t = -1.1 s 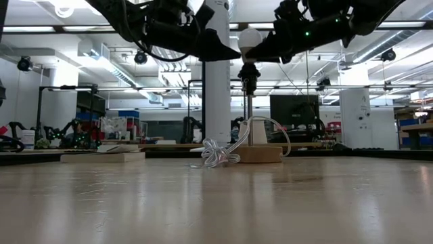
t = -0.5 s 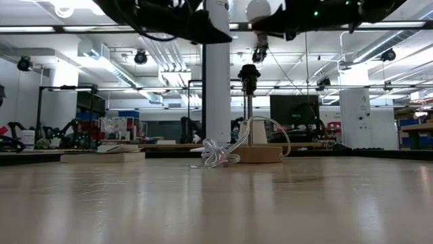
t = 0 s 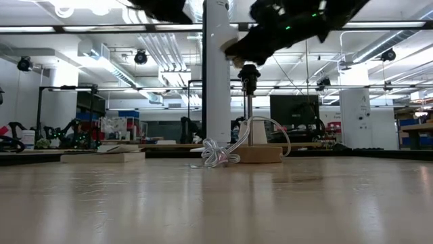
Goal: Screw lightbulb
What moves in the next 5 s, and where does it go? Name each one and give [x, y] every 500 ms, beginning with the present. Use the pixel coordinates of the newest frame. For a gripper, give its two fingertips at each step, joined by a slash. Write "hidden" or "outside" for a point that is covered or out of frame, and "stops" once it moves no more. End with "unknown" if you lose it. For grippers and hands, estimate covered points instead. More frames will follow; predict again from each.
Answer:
white light bulb: [230, 48] [205, 60] [208, 58] [208, 33] [183, 56] [174, 100] [171, 134] [166, 143] [155, 149] [163, 150] [185, 151]
robot's left gripper: [193, 29]/[193, 29] outside outside outside outside [179, 1]/[179, 1] outside outside outside [124, 17]/[124, 17] [105, 42]/[105, 42]
robot's right gripper: [229, 51]/[229, 55] [208, 74]/[208, 75] [211, 72]/[212, 73] [216, 34]/[217, 37] [189, 67]/[190, 69] [175, 111]/[177, 112] [179, 138]/[181, 137] [181, 139]/[184, 137] [215, 36]/[213, 43] outside/[304, 2] [357, 1]/[351, 7]

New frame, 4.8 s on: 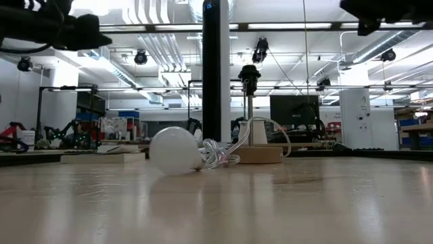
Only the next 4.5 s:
white light bulb: [176, 150] [198, 151] [213, 151] [231, 151] [253, 151] [266, 150] [249, 150] [243, 150] [266, 150] [270, 150]
robot's left gripper: [115, 42]/[115, 42] [99, 66]/[99, 66] [88, 93]/[88, 93] stops
robot's right gripper: outside/[338, 3] [353, 15]/[346, 20] [351, 27]/[346, 30] [355, 18]/[352, 19] [352, 34]/[352, 34] stops

